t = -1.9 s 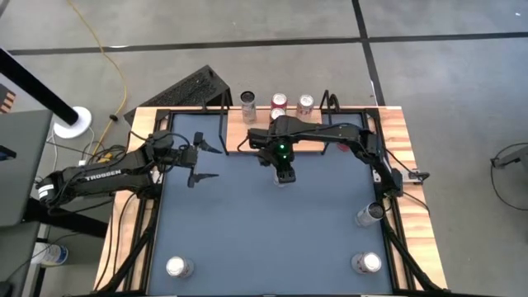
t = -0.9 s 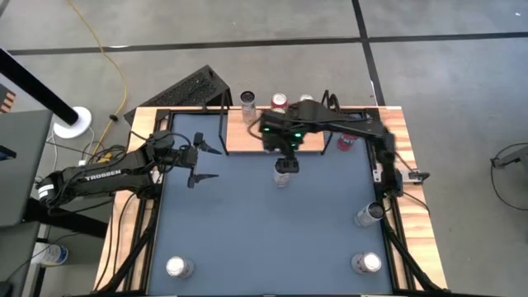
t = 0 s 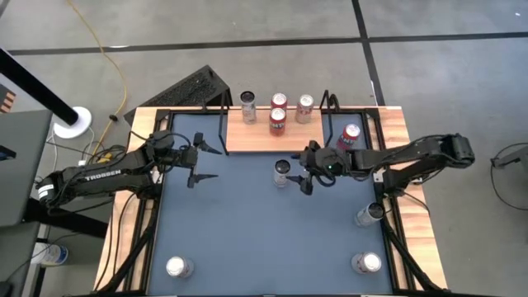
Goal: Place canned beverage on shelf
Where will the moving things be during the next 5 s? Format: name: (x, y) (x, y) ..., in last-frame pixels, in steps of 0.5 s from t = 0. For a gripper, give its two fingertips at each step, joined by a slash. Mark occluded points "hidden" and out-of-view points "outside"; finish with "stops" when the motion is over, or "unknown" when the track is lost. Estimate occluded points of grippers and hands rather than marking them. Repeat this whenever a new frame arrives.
silver can with black top: (282, 173) (282, 173) (282, 173) (270, 164) (252, 142) (246, 133) (246, 131) stops
robot's right gripper: (286, 176)/(291, 158) (281, 177)/(285, 159) (277, 173)/(280, 158) (265, 163)/(267, 152) (240, 140)/(243, 129) (242, 124)/(246, 114) (241, 124)/(244, 115) (241, 126)/(245, 114) (241, 127)/(246, 114) (241, 128)/(247, 111) (243, 139)/(245, 120)

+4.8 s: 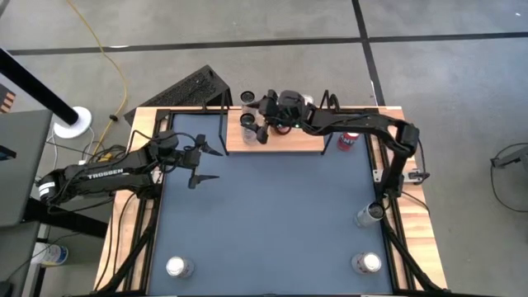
robot's right gripper: (242, 124)/(247, 107) (243, 157)/(242, 142) (246, 149)/(246, 148) (247, 141)/(247, 141) (247, 137)/(247, 137) (247, 133)/(247, 133) (248, 128)/(248, 128) (246, 124)/(246, 124) (246, 122)/(246, 122) (244, 127)/(244, 127) (269, 151)/(269, 151)

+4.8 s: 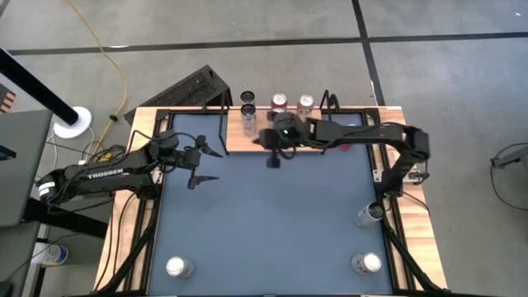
robot's right gripper: (253, 140)/(253, 140) (305, 173)/(305, 173) (350, 155)/(350, 155) (361, 139)/(361, 139) (317, 154)/(317, 154) (314, 224)/(314, 224) (356, 269)/(356, 269) (382, 262)/(383, 261) (372, 261)/(390, 254) (364, 263)/(386, 255) (357, 267)/(378, 259)

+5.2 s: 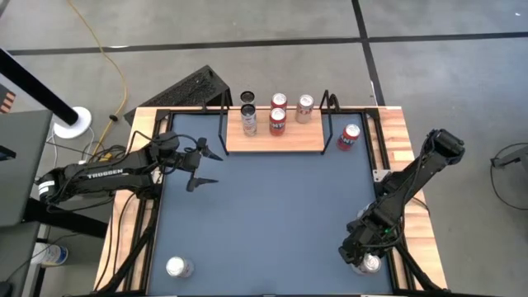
silver can with silver top: (366, 263) (366, 265) (360, 252) (353, 227) (333, 194) (333, 180) (323, 183) stops
robot's right gripper: (357, 267)/(377, 261) (362, 270)/(377, 265) (358, 267)/(372, 261) (349, 233)/(362, 224) (332, 199)/(342, 189) (334, 185)/(343, 175) (324, 187)/(332, 176) (323, 189)/(334, 175) (313, 177)/(323, 162) (306, 171)/(313, 150) (301, 184)/(307, 162)

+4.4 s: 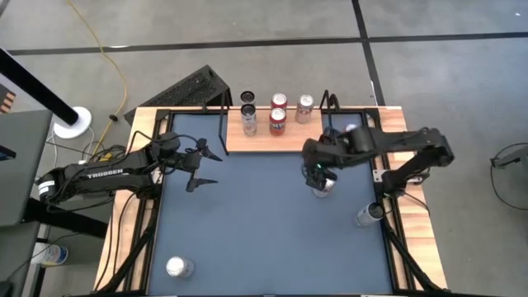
silver can with silver top: (323, 185) (323, 185) (323, 185) (323, 185) (323, 185) (323, 185) (323, 185) (323, 184) (322, 182) (314, 167) (303, 140)
robot's right gripper: (307, 170)/(314, 151) (299, 183)/(305, 160) (310, 191)/(314, 170) (315, 181)/(321, 162) (318, 179)/(326, 165) (324, 183)/(336, 172) (323, 185)/(335, 173) (322, 188)/(334, 176) (322, 188)/(332, 178) (311, 172)/(319, 162) (305, 143)/(310, 132)

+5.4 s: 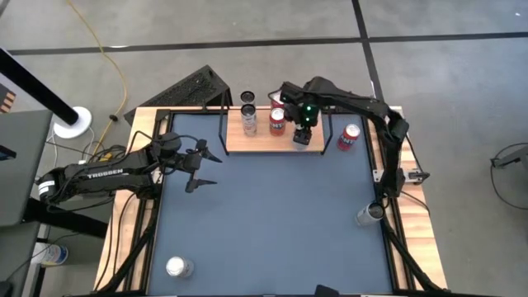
silver can with silver top: (302, 137) (303, 136) (304, 135) (304, 135) (304, 135) (304, 135) (305, 132) (307, 125) stops
robot's right gripper: (303, 140)/(307, 128) (305, 140)/(310, 127) (304, 135)/(309, 119) (298, 155)/(302, 139) (299, 155)/(300, 152) (302, 148)/(302, 148) (304, 141)/(304, 141) (305, 134)/(305, 134) (307, 130)/(307, 130) (304, 137)/(304, 137) (314, 181)/(314, 181)

